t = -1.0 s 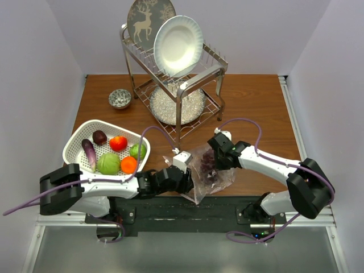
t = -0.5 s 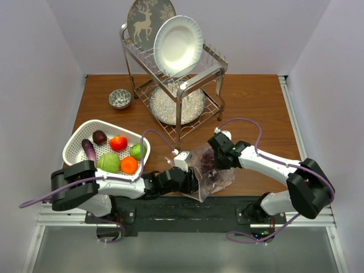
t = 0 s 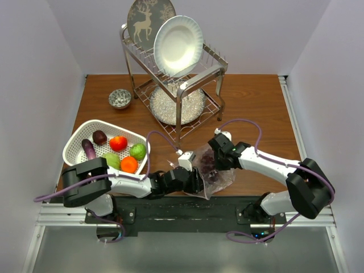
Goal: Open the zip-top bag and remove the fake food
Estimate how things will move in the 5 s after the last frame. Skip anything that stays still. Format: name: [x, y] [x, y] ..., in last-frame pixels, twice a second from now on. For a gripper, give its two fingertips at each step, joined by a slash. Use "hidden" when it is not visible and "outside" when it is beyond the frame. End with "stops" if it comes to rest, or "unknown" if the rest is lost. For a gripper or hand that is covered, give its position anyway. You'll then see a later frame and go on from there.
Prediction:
clear zip-top bag: [208, 171] [208, 170] [207, 169] [208, 171] [207, 171] [206, 167] [205, 164] [205, 164] stops
bunch of purple fake grapes: [209, 165] [209, 164] [208, 163] [207, 163] [199, 168] [190, 172] [181, 173] [165, 162] [146, 152] [123, 146] [105, 143]
robot's left gripper: [202, 185]/[207, 186] [204, 183]/[208, 184] [203, 179]/[204, 179] [195, 179]/[195, 179] [186, 178]/[186, 178] [184, 177]/[184, 177] [180, 174]/[180, 174] [167, 161]/[167, 161] [141, 147]/[141, 147] [121, 129]/[121, 129] [100, 128]/[100, 128]
robot's right gripper: [219, 168]/[219, 168] [219, 168]/[219, 168] [219, 168]/[219, 168] [225, 166]/[225, 166] [226, 164]/[226, 164] [228, 156]/[228, 156] [232, 151]/[232, 151] [232, 150]/[232, 150] [229, 151]/[229, 151] stops

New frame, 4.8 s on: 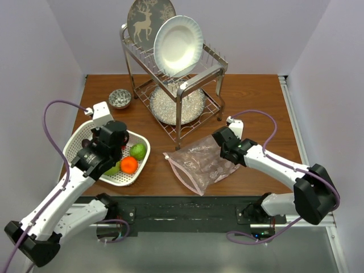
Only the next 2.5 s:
bunch of purple fake grapes: [111, 142] [99, 145] [93, 153] [93, 155] stops
robot's left gripper: [110, 129]/[110, 129] [90, 128]/[90, 128] [89, 144]/[92, 142] [86, 142]/[103, 131] [131, 136]/[150, 134] [162, 155]/[180, 160]
robot's right gripper: [228, 151]/[228, 151] [226, 154]/[226, 154] [225, 155]/[225, 155] [223, 152]/[228, 153] [216, 148]/[233, 149] [216, 143]/[235, 146]

